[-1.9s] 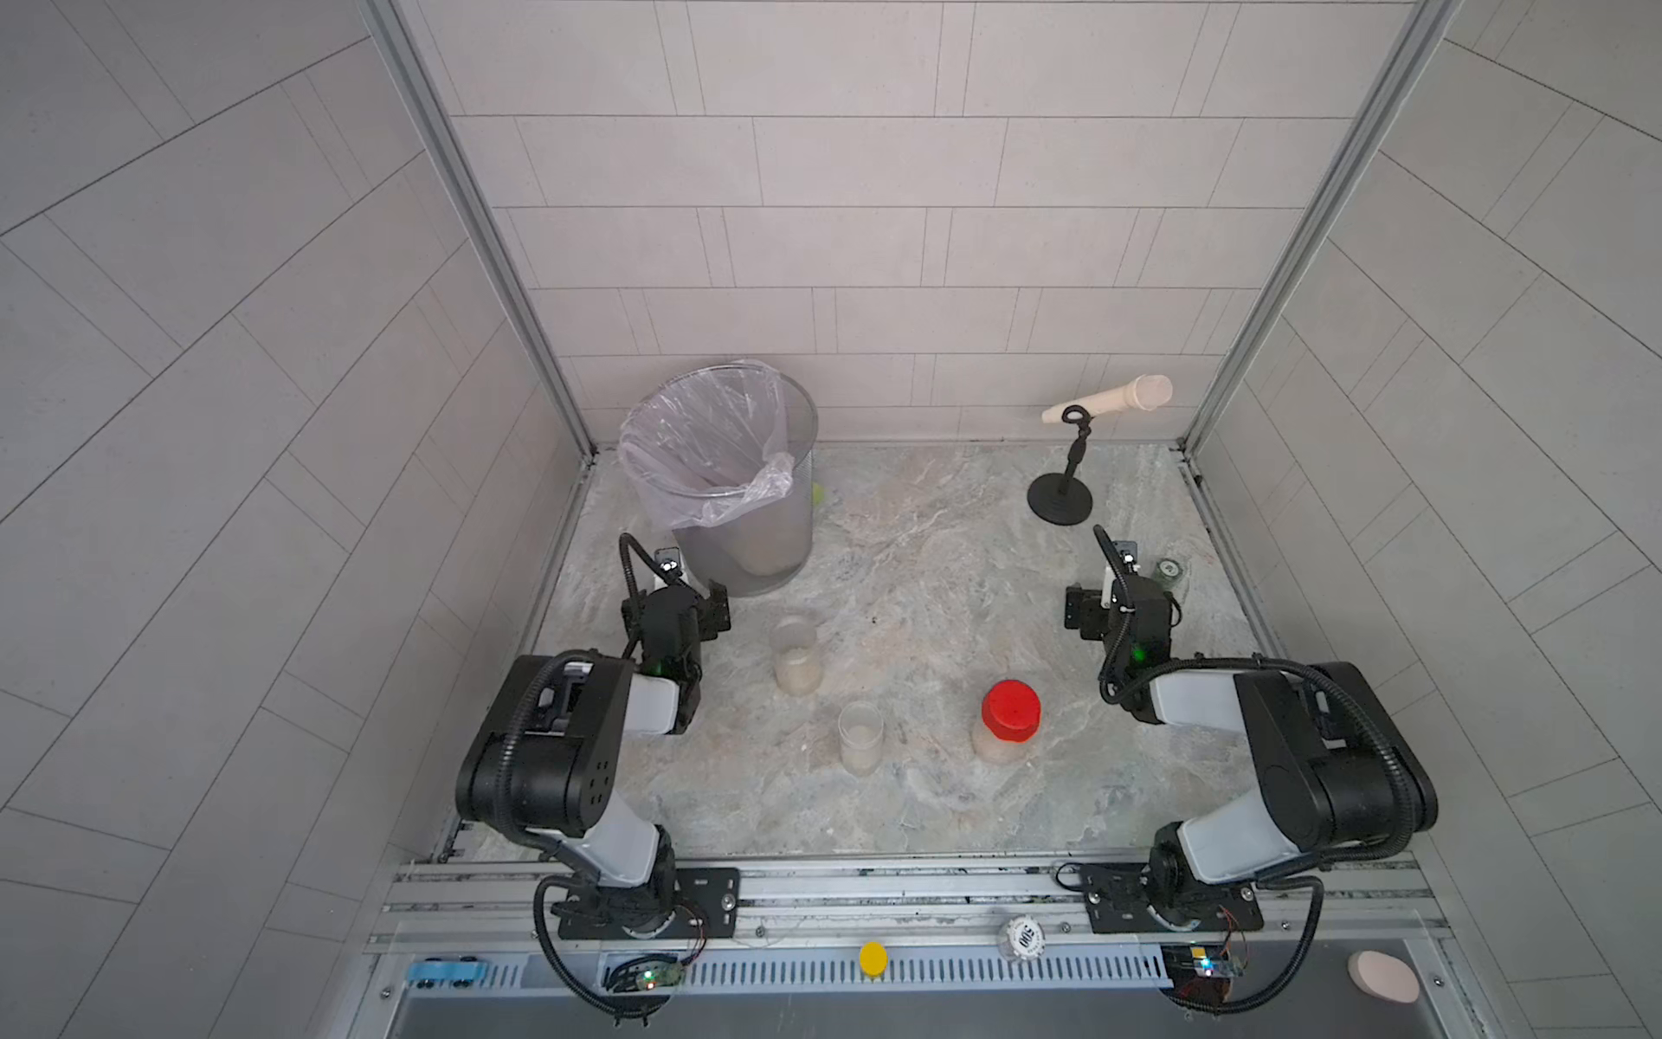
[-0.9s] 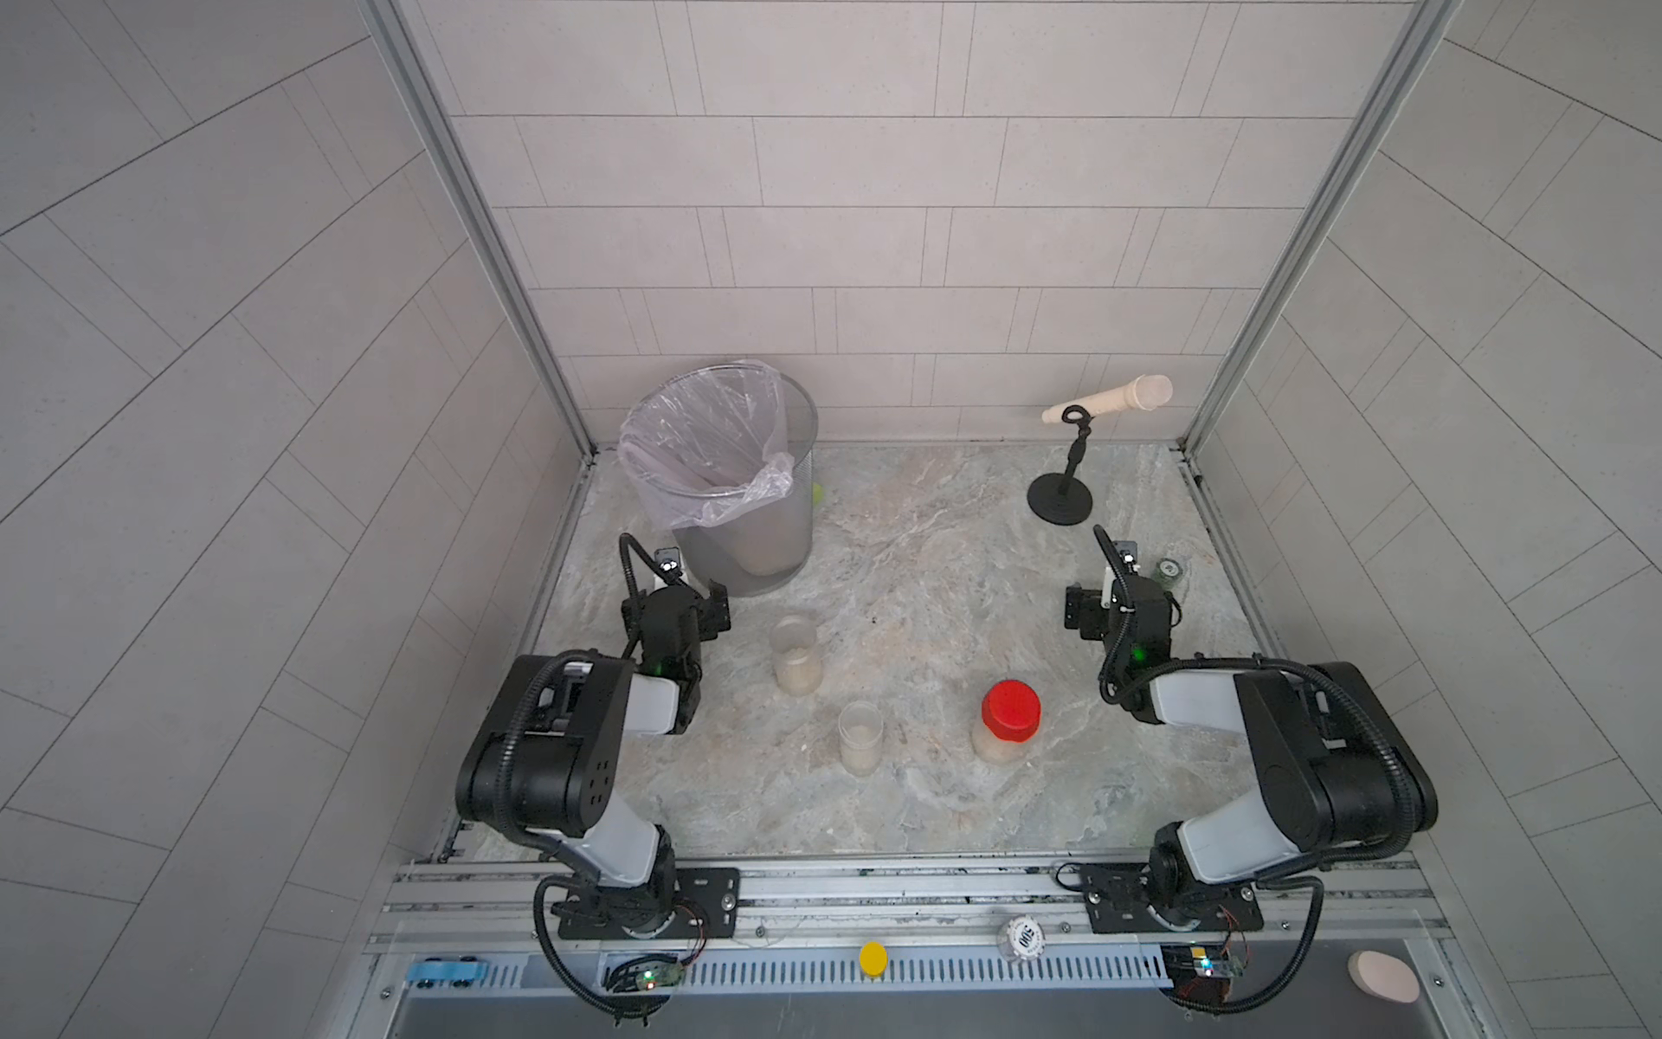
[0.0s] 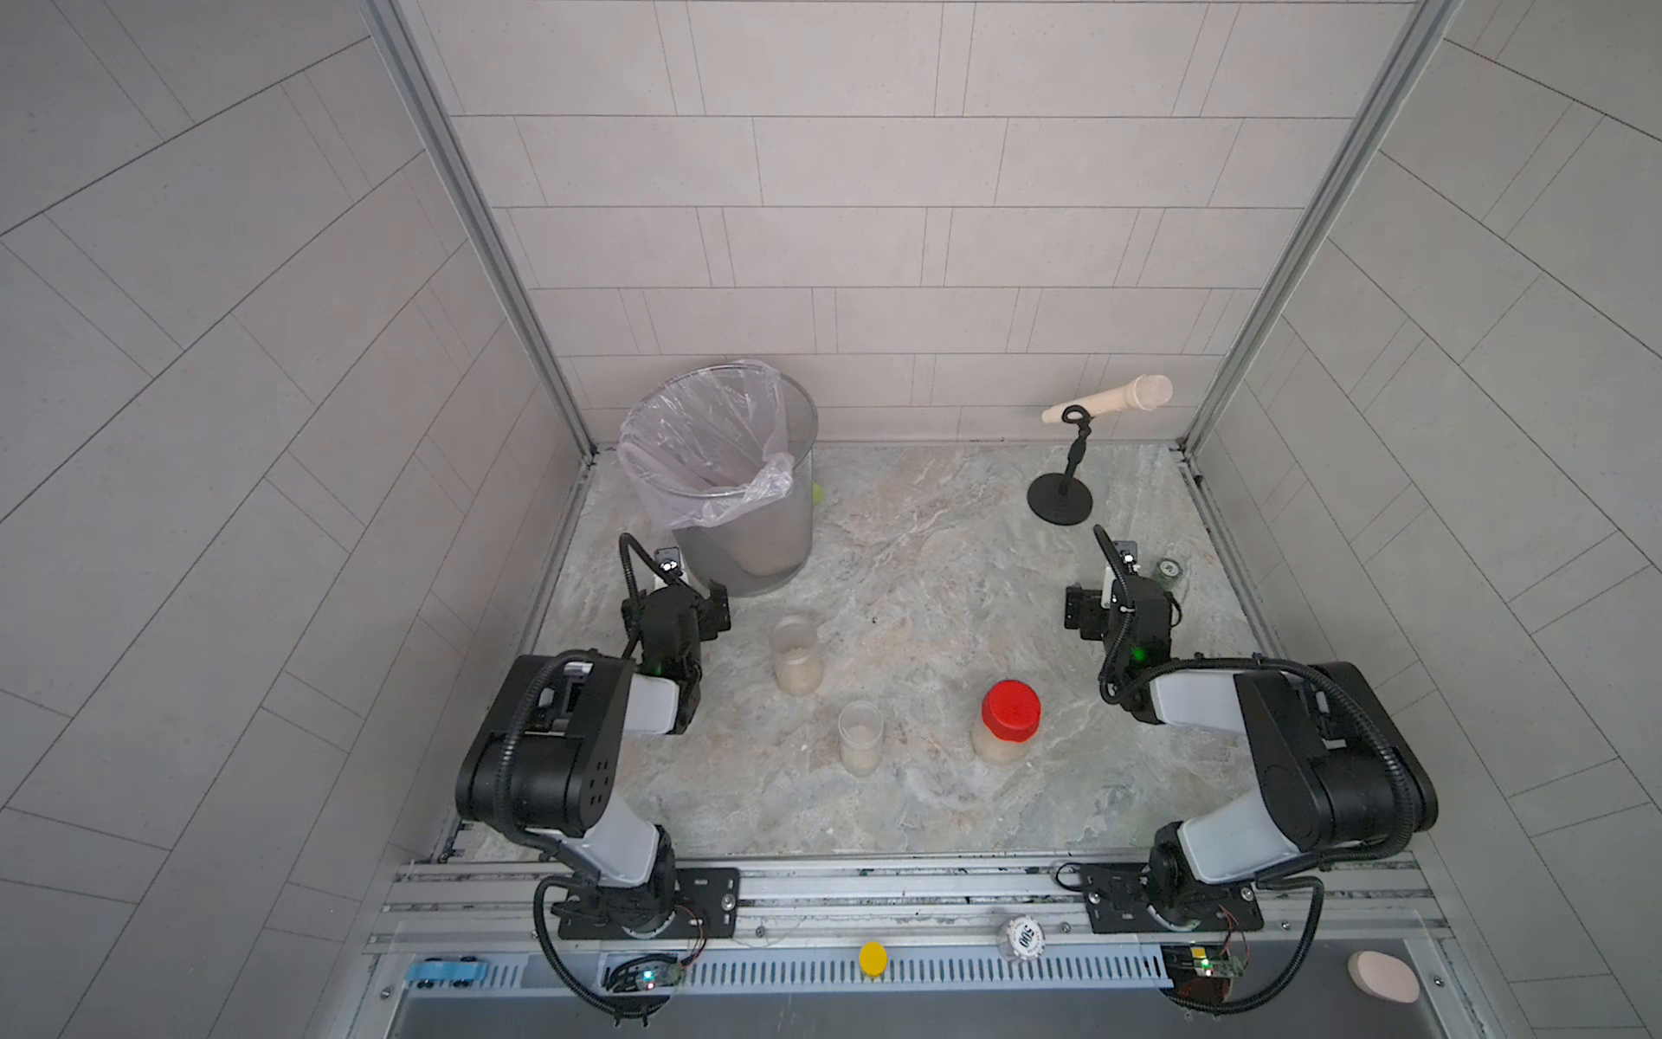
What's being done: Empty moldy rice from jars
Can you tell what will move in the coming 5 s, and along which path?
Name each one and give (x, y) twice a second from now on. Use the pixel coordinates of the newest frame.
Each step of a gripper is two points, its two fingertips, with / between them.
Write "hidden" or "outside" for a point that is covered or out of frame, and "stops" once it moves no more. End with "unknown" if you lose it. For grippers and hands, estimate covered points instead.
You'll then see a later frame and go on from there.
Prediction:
left gripper: (644, 605)/(719, 600) (621, 570)/(709, 563) (628, 545)/(712, 553) (621, 584)/(697, 588) (614, 623)/(682, 622) (607, 655)/(670, 649) (607, 655)/(670, 645) (606, 655)/(670, 641) (616, 648)/(682, 633) (662, 629)/(730, 619) (748, 614)/(812, 623)
right gripper: (1072, 603)/(1148, 608) (1077, 570)/(1162, 577) (1023, 574)/(1106, 569) (937, 620)/(1007, 596) (851, 665)/(908, 623) (781, 699)/(828, 643) (781, 685)/(825, 636) (780, 671)/(822, 630) (798, 650)/(838, 616) (858, 617)/(897, 587) (913, 592)/(947, 565)

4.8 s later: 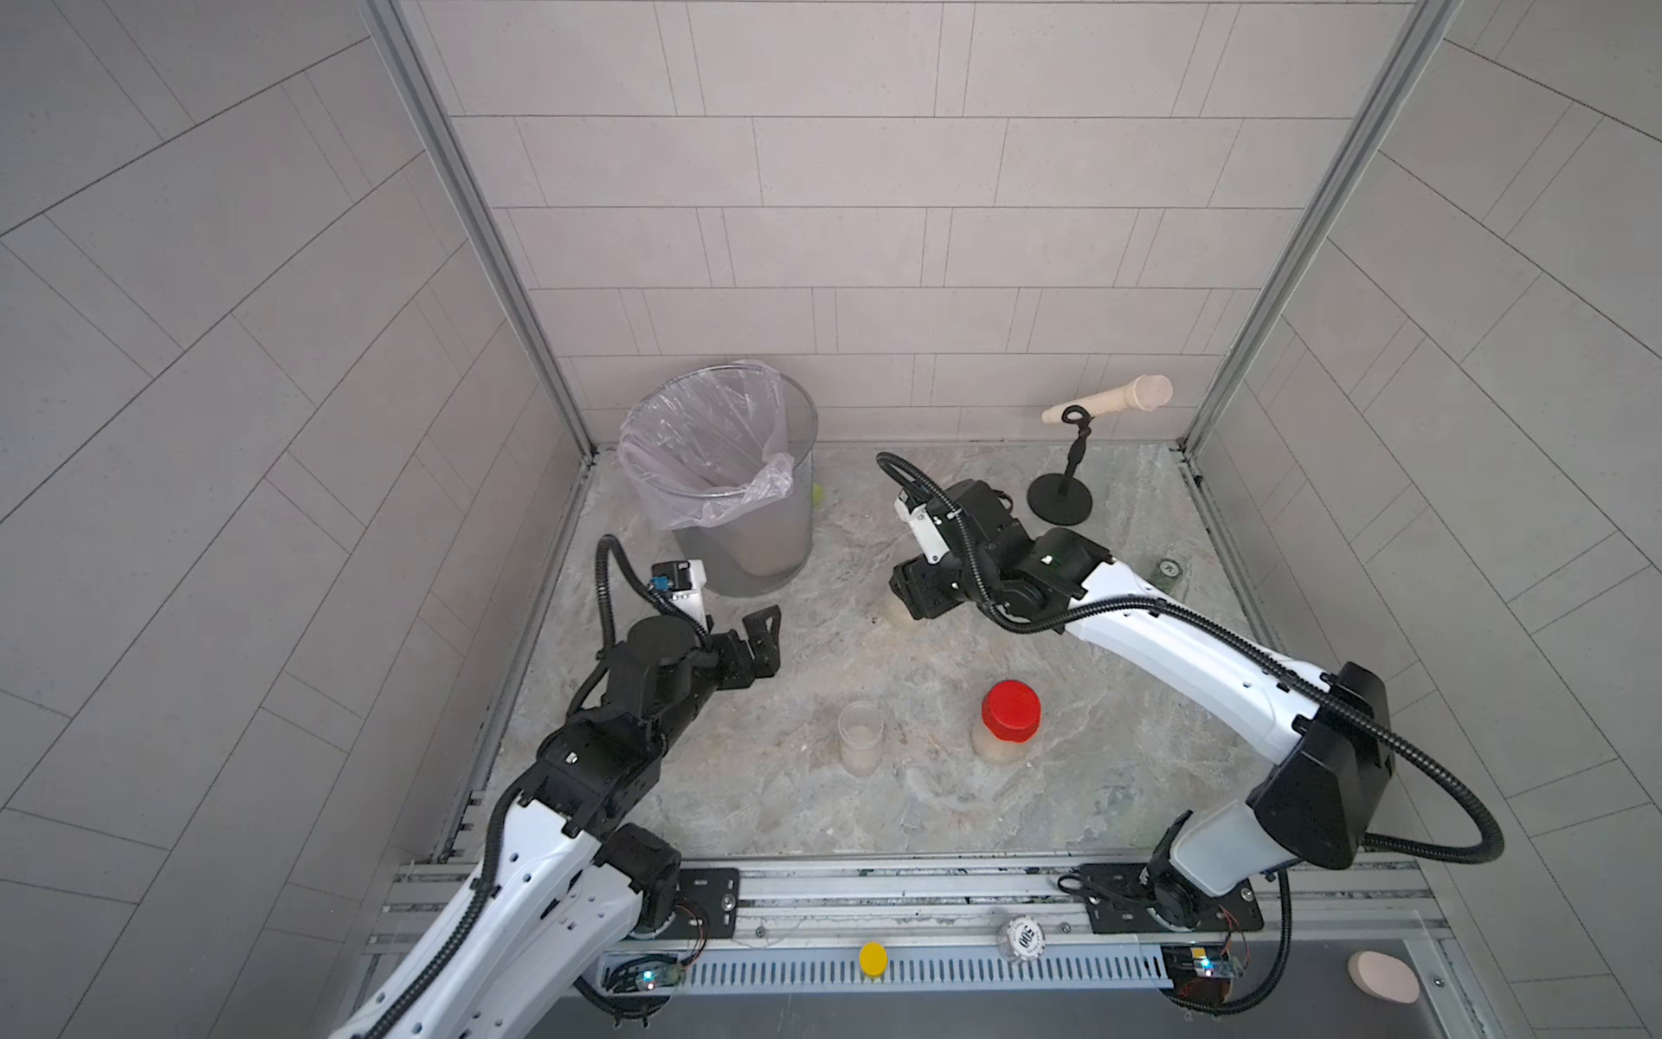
left gripper: (709, 613)/(774, 613) (806, 616)/(870, 637) (871, 615)/(932, 648) (882, 609)/(941, 640) (887, 608)/(941, 634) (887, 607)/(934, 628) (870, 600)/(914, 626) (873, 597)/(922, 631) (877, 584)/(924, 625) stops
right gripper: (906, 595)/(945, 566) (922, 587)/(949, 563) (927, 582)/(943, 560) (919, 583)/(932, 560) (919, 584)/(932, 561) (928, 581)/(939, 559) (974, 561)/(974, 551) (950, 564)/(953, 553) (941, 564)/(943, 553) stops

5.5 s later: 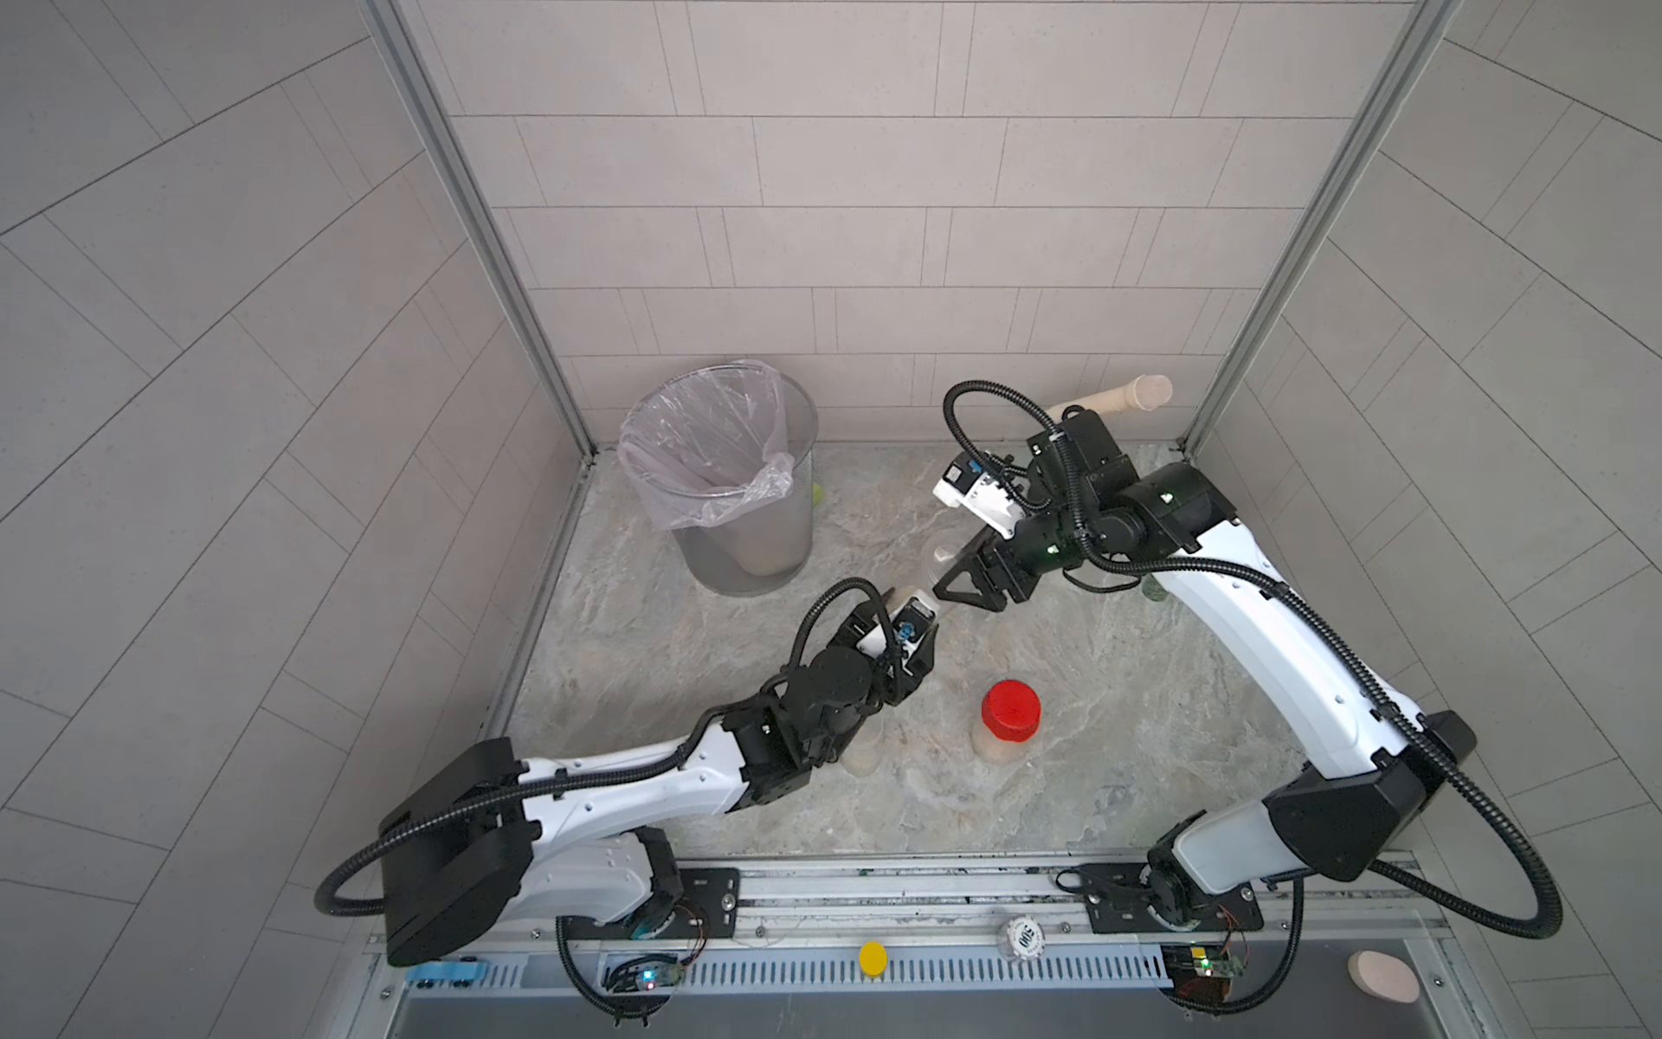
left gripper: (886, 590)/(932, 623) (879, 590)/(926, 623) (873, 590)/(919, 623) (867, 582)/(914, 622) (865, 579)/(911, 621) (863, 579)/(910, 621) (857, 579)/(906, 621) (850, 596)/(901, 632) stops
right gripper: (935, 592)/(953, 569) (949, 600)/(974, 561) (963, 608)/(995, 553) (926, 558)/(941, 535) (906, 551)/(914, 538) (901, 566)/(910, 550) (901, 571)/(914, 553) (908, 596)/(914, 550) (933, 605)/(941, 547) (937, 562)/(944, 531) (919, 542)/(925, 530)

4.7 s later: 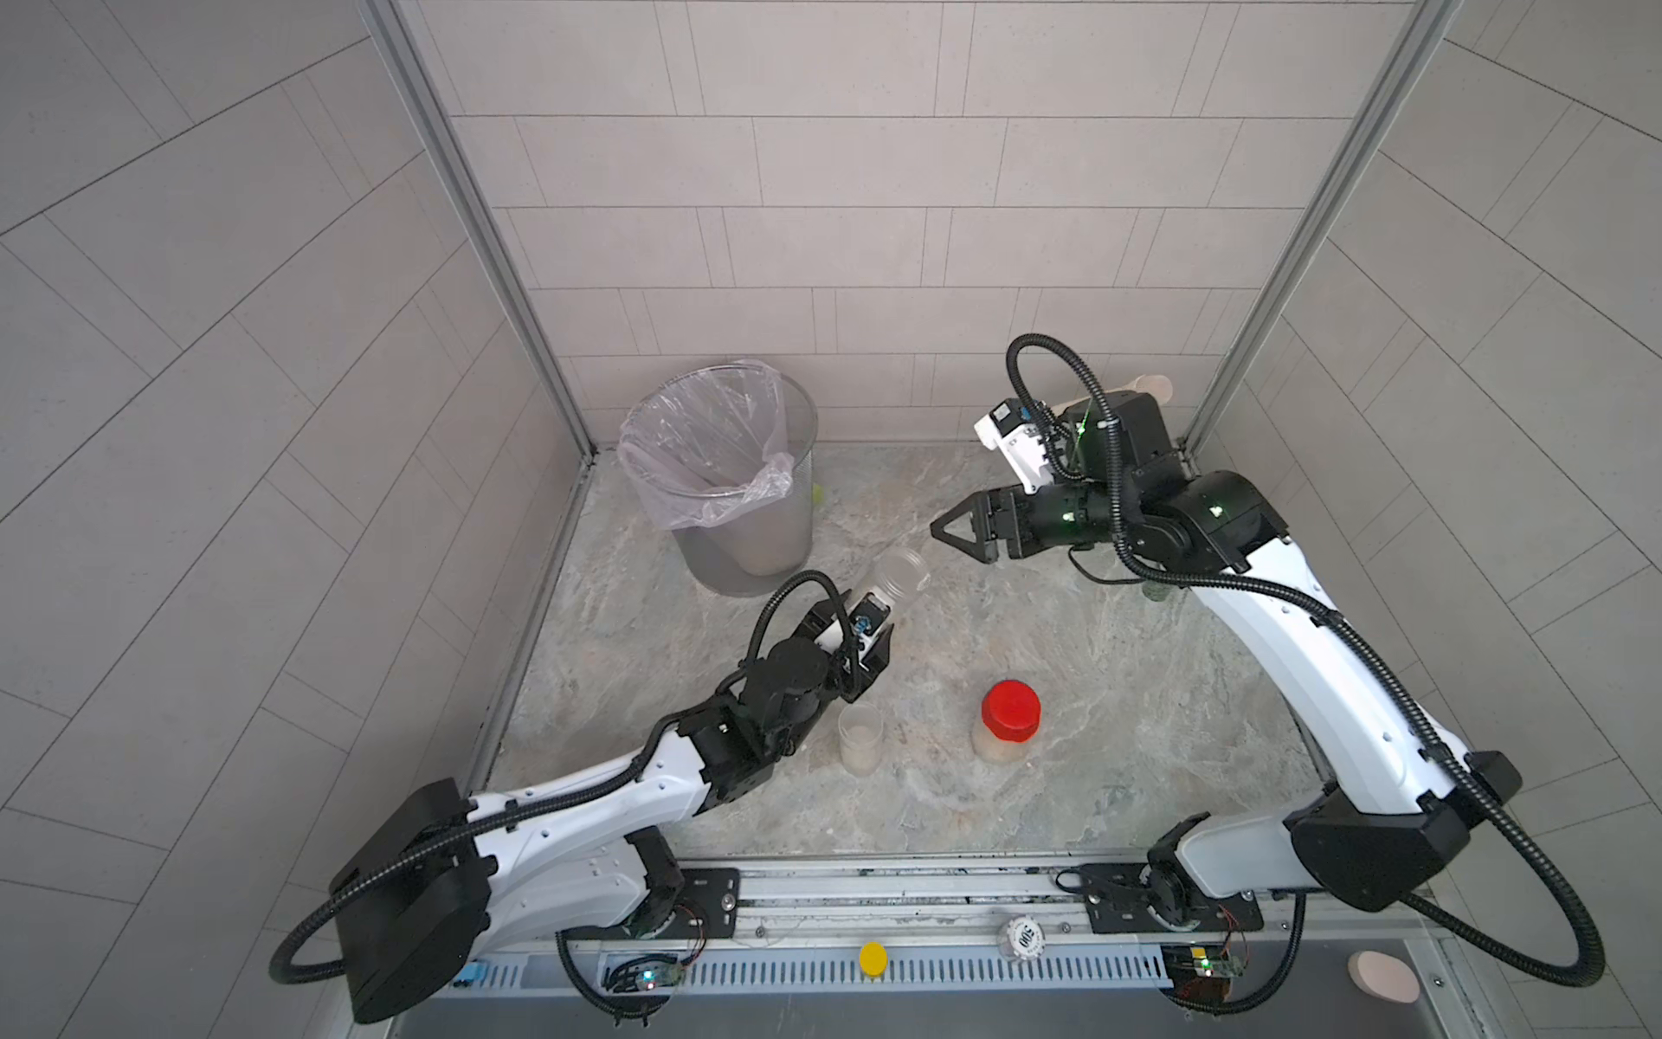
right gripper: (930, 532)/(935, 522) (911, 548)/(918, 535) (893, 564)/(902, 548) (879, 580)/(889, 557) (884, 594)/(892, 547) (890, 602)/(890, 543) (895, 609)/(889, 549) (898, 610)/(898, 551) (917, 592)/(917, 537) (893, 553)/(895, 535) (859, 552)/(866, 539)

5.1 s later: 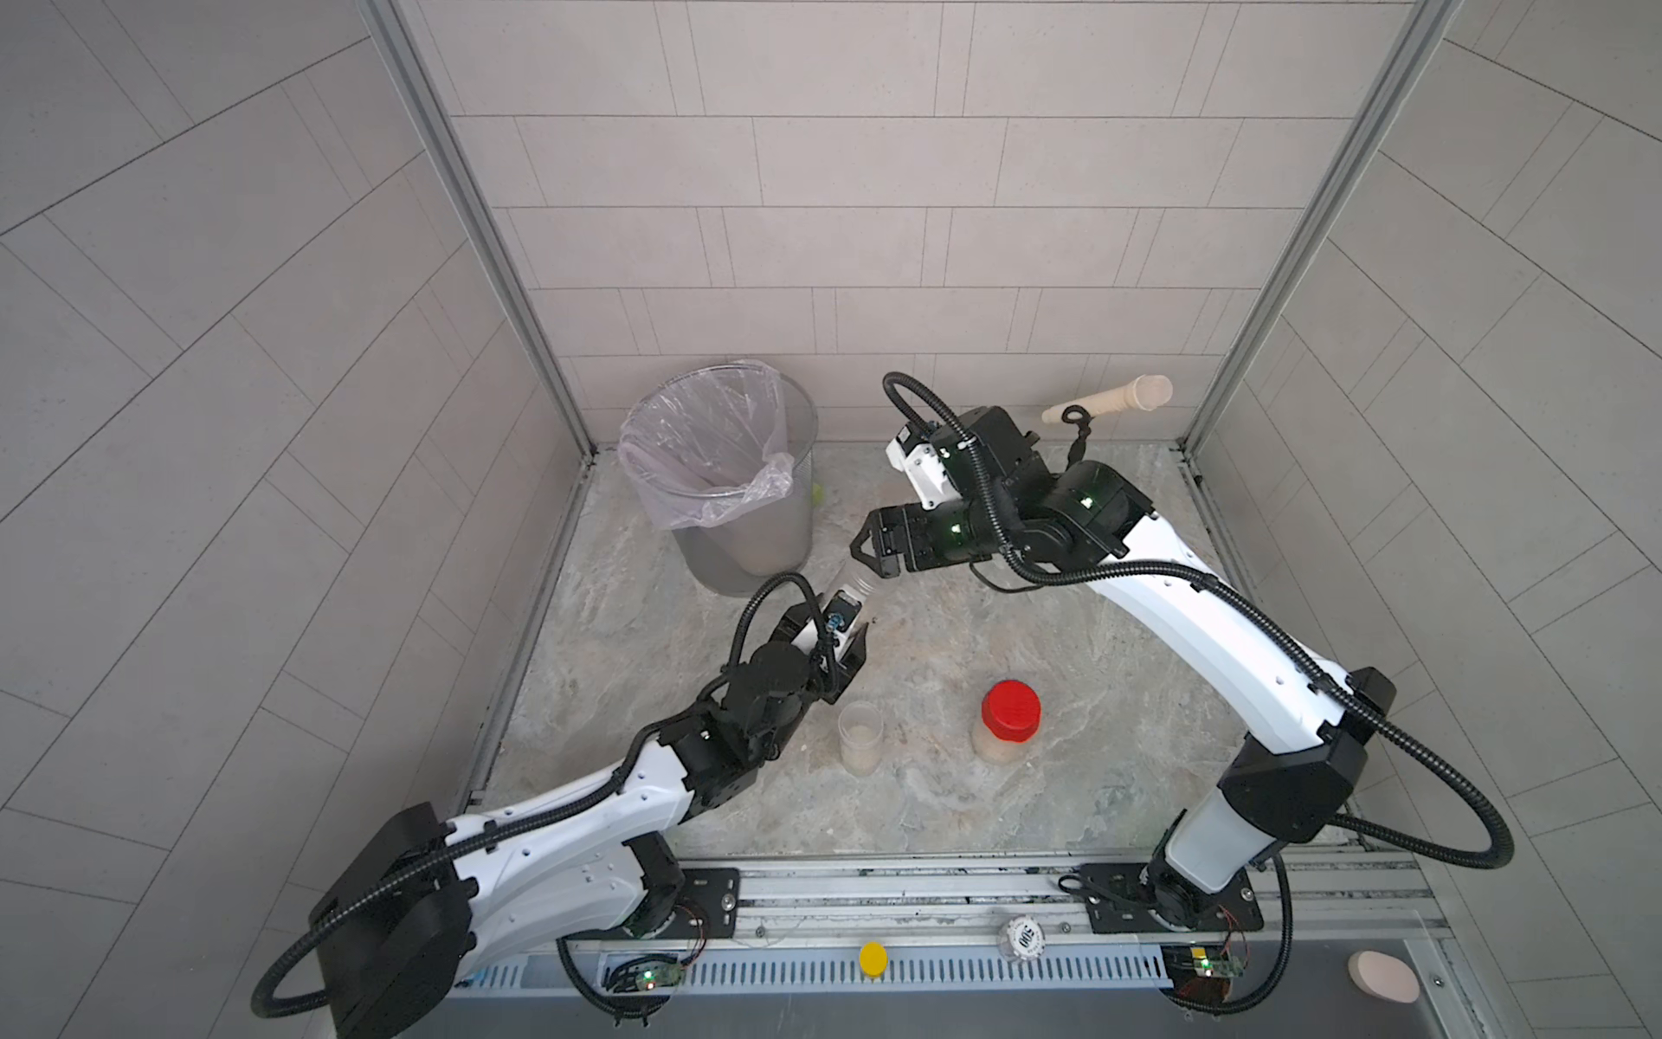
right gripper: (852, 553)/(860, 540) (847, 556)/(857, 540) (844, 561)/(854, 545) (844, 571)/(857, 551) (845, 583)/(860, 553) (864, 594)/(873, 547) (875, 599)/(875, 544) (878, 605)/(876, 546) (878, 595)/(876, 543) (864, 571)/(867, 543) (852, 556)/(857, 545)

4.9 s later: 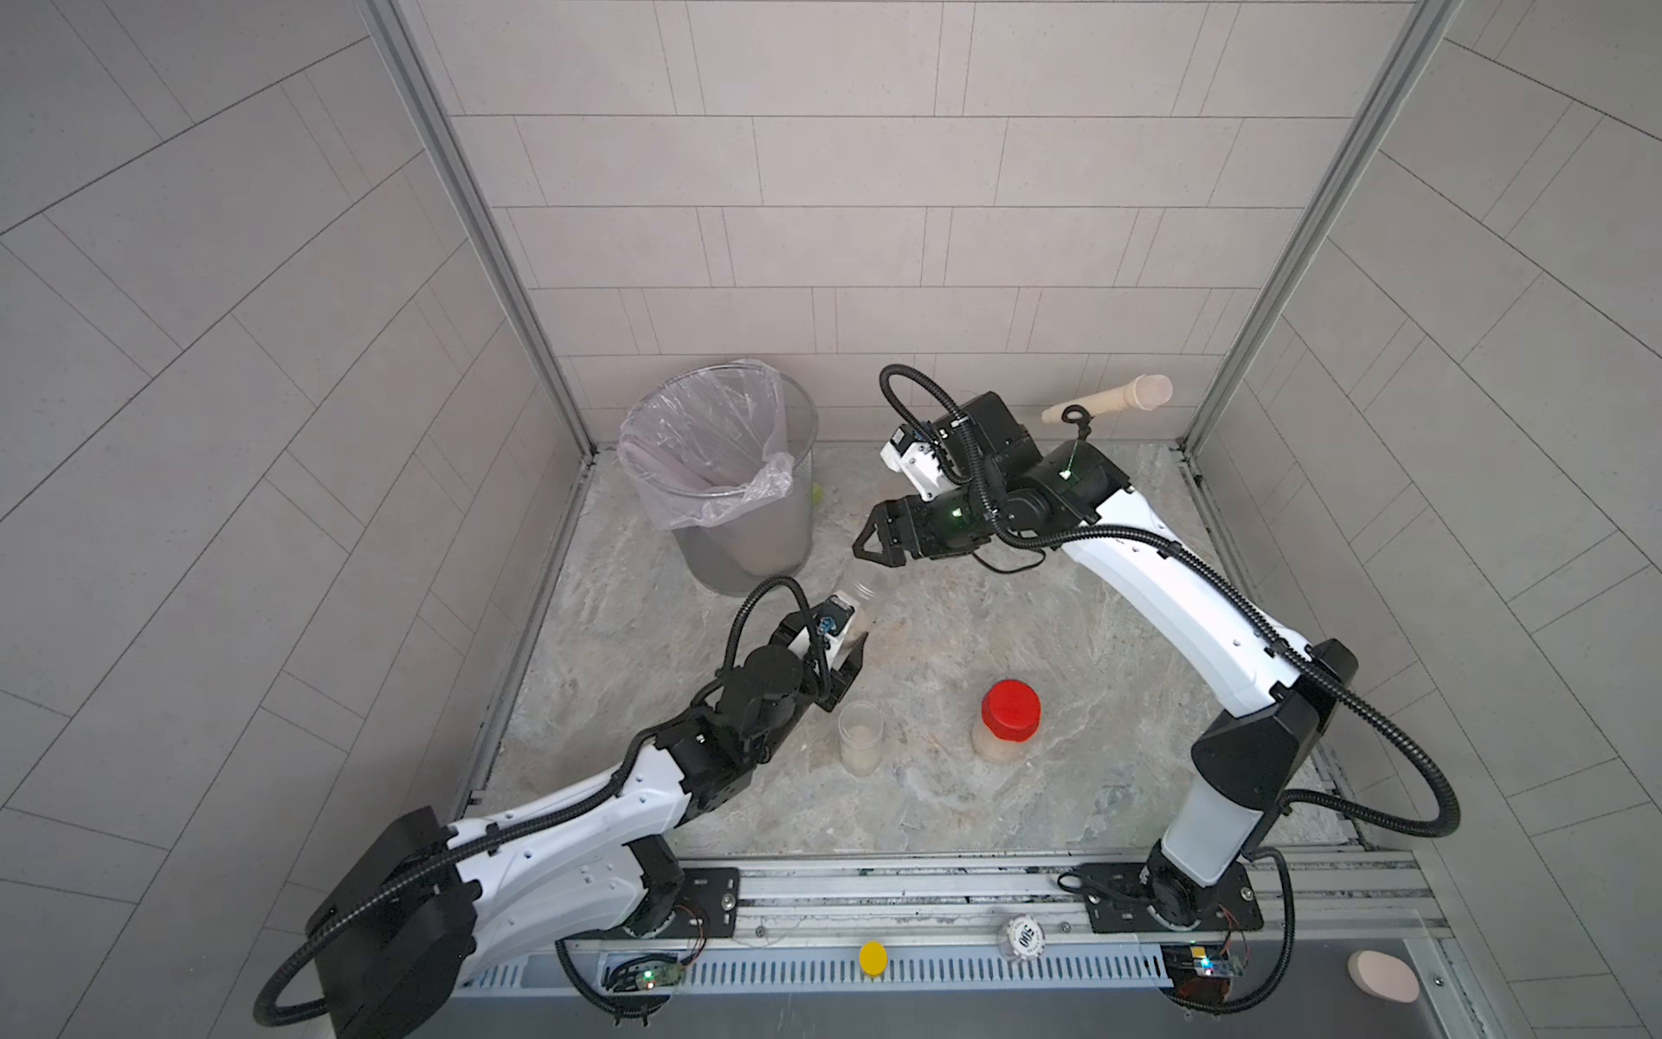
right gripper: (854, 553)/(860, 543) (844, 564)/(852, 551) (844, 569)/(854, 553) (844, 575)/(856, 555) (843, 579)/(856, 558) stops

